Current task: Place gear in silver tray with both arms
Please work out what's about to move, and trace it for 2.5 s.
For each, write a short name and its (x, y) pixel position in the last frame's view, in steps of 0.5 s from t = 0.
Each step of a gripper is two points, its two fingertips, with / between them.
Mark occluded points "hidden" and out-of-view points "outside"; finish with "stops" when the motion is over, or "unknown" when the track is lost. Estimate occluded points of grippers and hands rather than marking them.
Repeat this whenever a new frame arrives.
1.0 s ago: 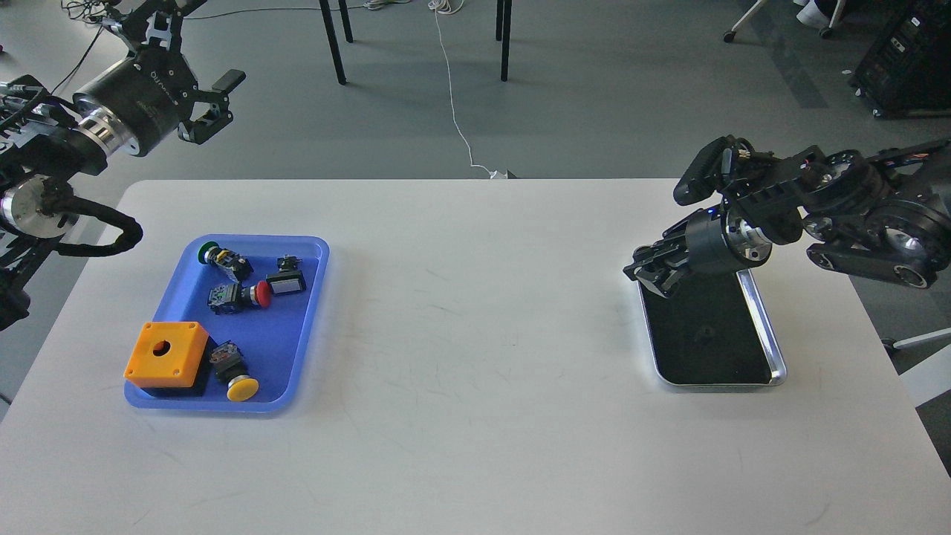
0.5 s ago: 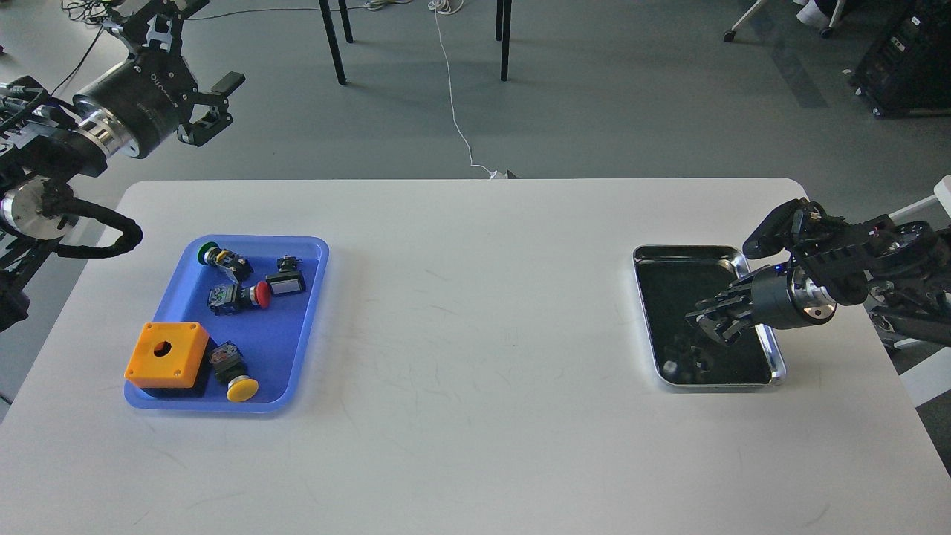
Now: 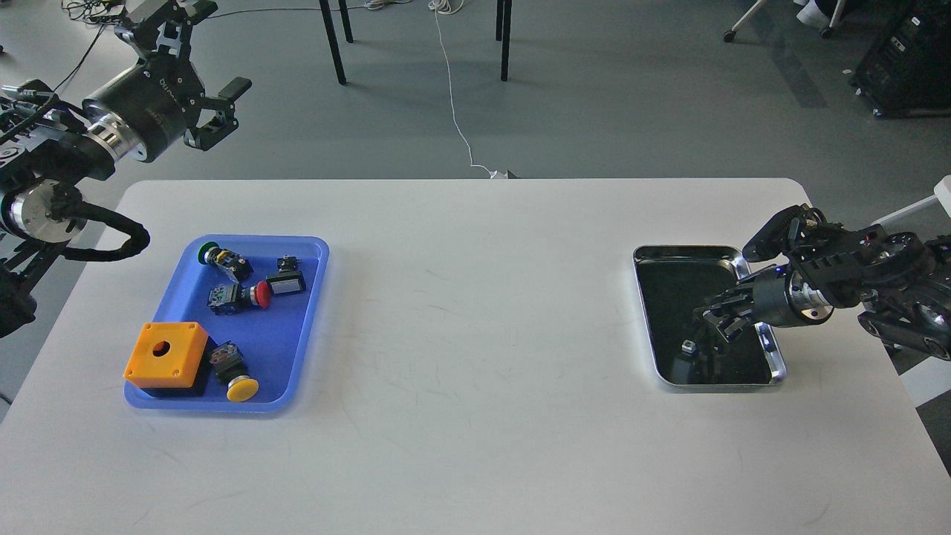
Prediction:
robot's left gripper: (205, 8)/(241, 78) (217, 17)/(252, 86) (207, 13)/(243, 83) outside/(236, 57) outside/(278, 45) (224, 25)/(285, 78)
robot's right gripper: (699, 317)/(708, 309) (701, 305)/(717, 291) (677, 270)/(718, 241) (671, 38)/(706, 61) outside (830, 12)/(749, 52)

